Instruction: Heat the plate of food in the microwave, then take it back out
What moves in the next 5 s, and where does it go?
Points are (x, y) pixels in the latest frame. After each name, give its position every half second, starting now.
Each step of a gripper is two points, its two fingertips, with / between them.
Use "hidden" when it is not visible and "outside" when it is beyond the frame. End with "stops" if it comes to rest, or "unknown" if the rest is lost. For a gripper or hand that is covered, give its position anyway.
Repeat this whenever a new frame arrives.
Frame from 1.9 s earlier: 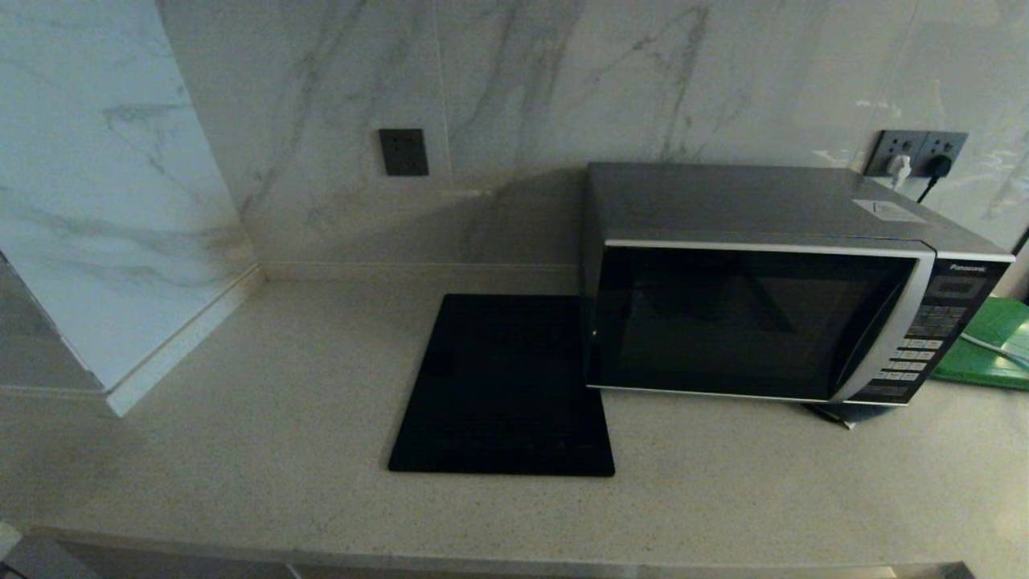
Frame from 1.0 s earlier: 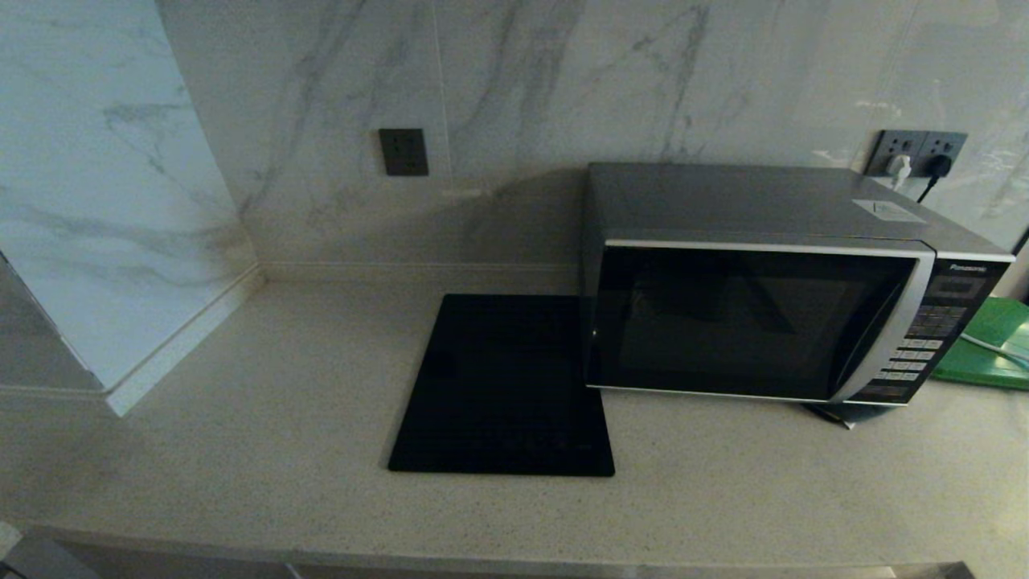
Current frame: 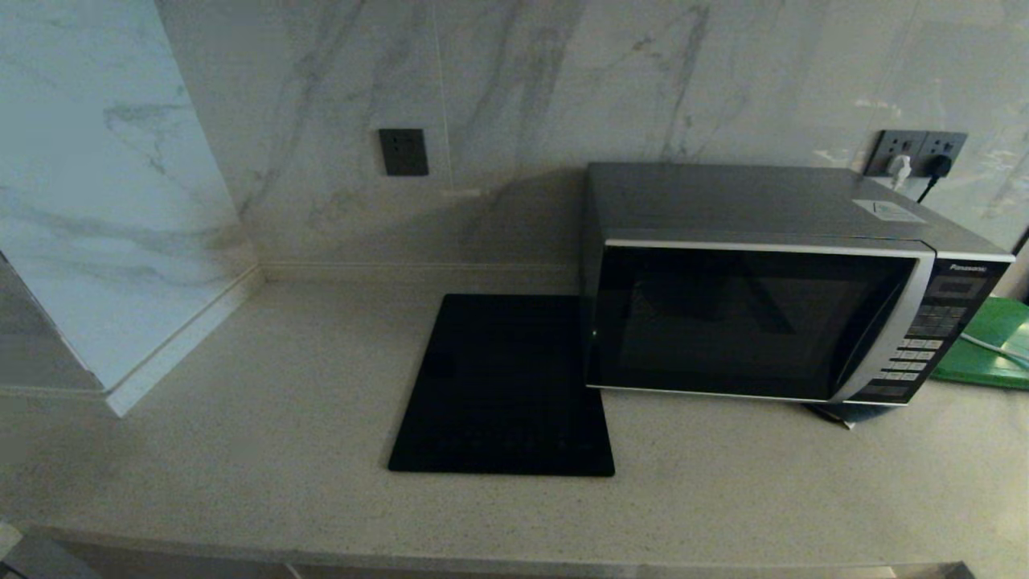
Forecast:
robot's right gripper: outside outside outside outside outside outside outside (982, 337)/(985, 338) (906, 343)/(954, 362) (884, 336)/(964, 368) (842, 334)/(920, 367)

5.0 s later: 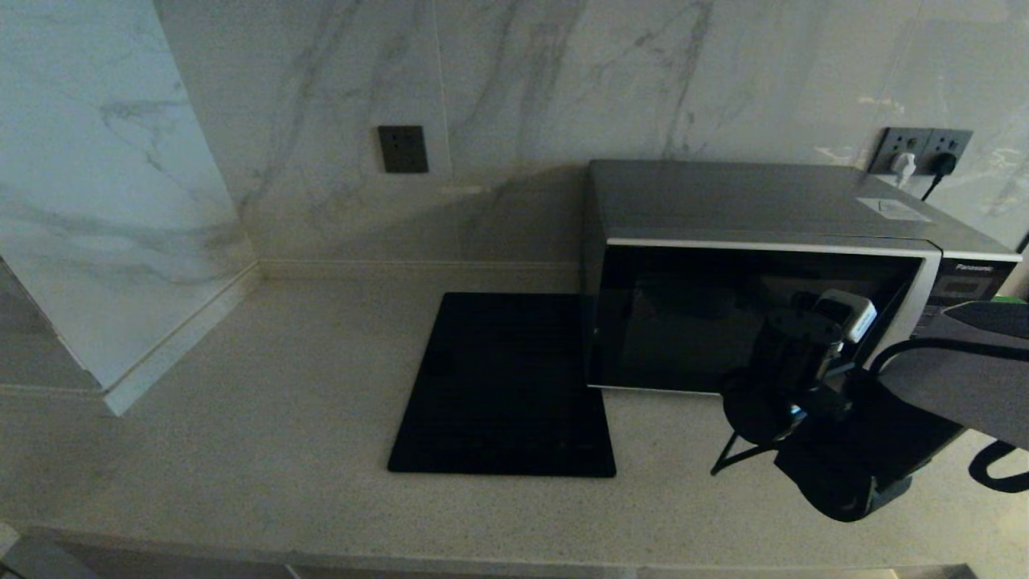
robot's right gripper: (842, 334)/(920, 367) (819, 322)/(891, 352) (818, 308)/(884, 336) (824, 302)/(889, 329) (845, 294)/(911, 321) (870, 282)/(943, 312) (884, 292)/(958, 323) (875, 311)/(947, 343) (879, 318)/(951, 351) (892, 322)/(964, 355) (892, 325)/(963, 358)

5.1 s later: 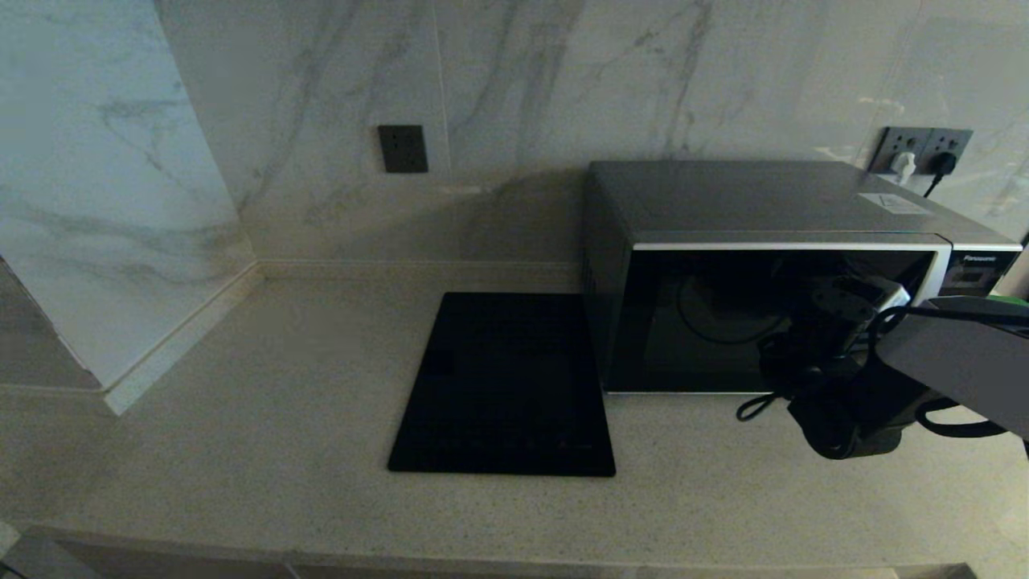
silver and black microwave: (783, 277) (783, 277) (783, 277) (783, 277) (783, 277) (783, 277) (783, 277) (787, 277) (787, 282) (791, 286) (796, 293)
robot's right gripper: (891, 325)/(962, 359) (891, 316)/(961, 350) (900, 314)/(956, 343) (909, 320)/(945, 338) (908, 320)/(945, 338) (902, 319)/(939, 338) (901, 324)/(938, 342) (906, 326)/(944, 345) (925, 337)/(954, 350) (941, 340)/(971, 352) (966, 352)/(987, 360)

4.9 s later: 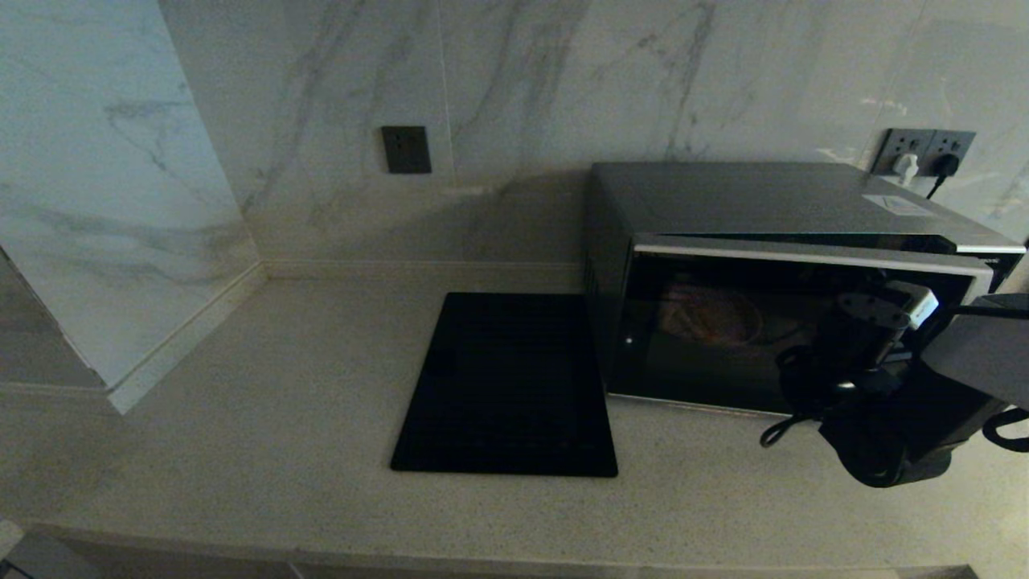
silver and black microwave: (794, 289) (801, 301) (807, 310) (807, 314) stops
robot's right gripper: (956, 348)/(980, 357) (996, 365)/(1017, 372) outside outside outside outside outside outside outside outside outside

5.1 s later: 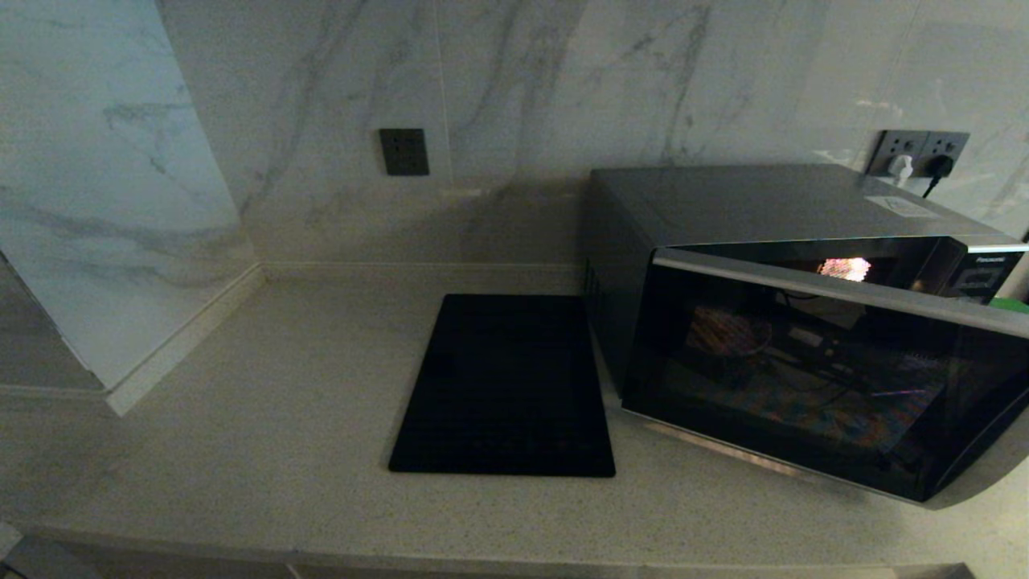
robot's right gripper: outside outside outside outside outside outside outside outside outside outside (1014, 267)/(1017, 269)

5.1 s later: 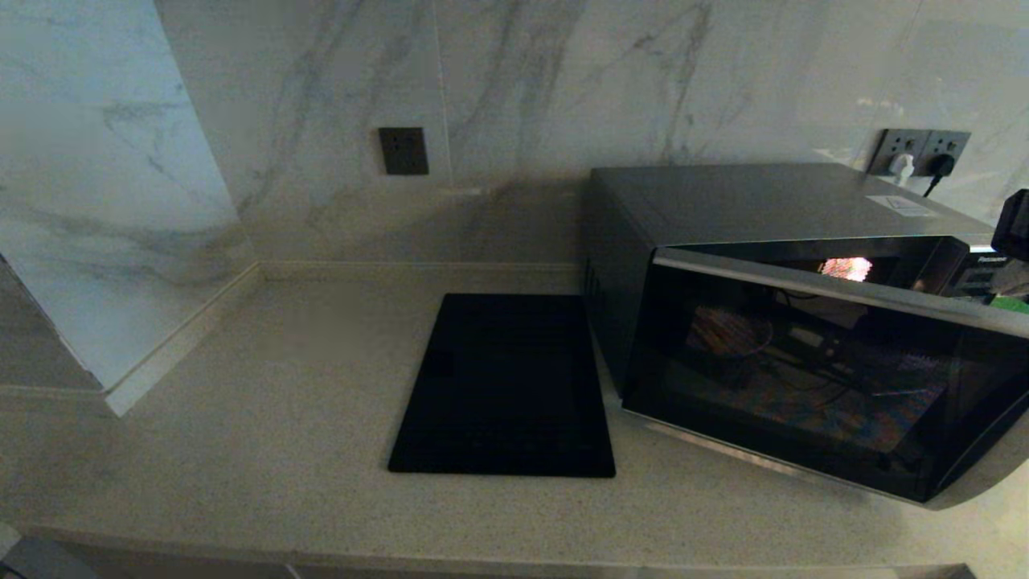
silver and black microwave: (807, 320) (807, 320) (807, 320) (810, 340) (809, 362) (792, 360) (780, 351) (794, 360) (796, 362) (789, 357) (781, 352)
robot's right gripper: (1007, 269)/(1010, 270) (1008, 273)/(1011, 274) (1005, 290)/(1008, 291) (1024, 328)/(1027, 329) (1016, 382)/(1020, 382) outside outside (979, 456)/(982, 454) (985, 495)/(987, 494) (988, 562)/(989, 559) (1001, 562)/(1002, 559)

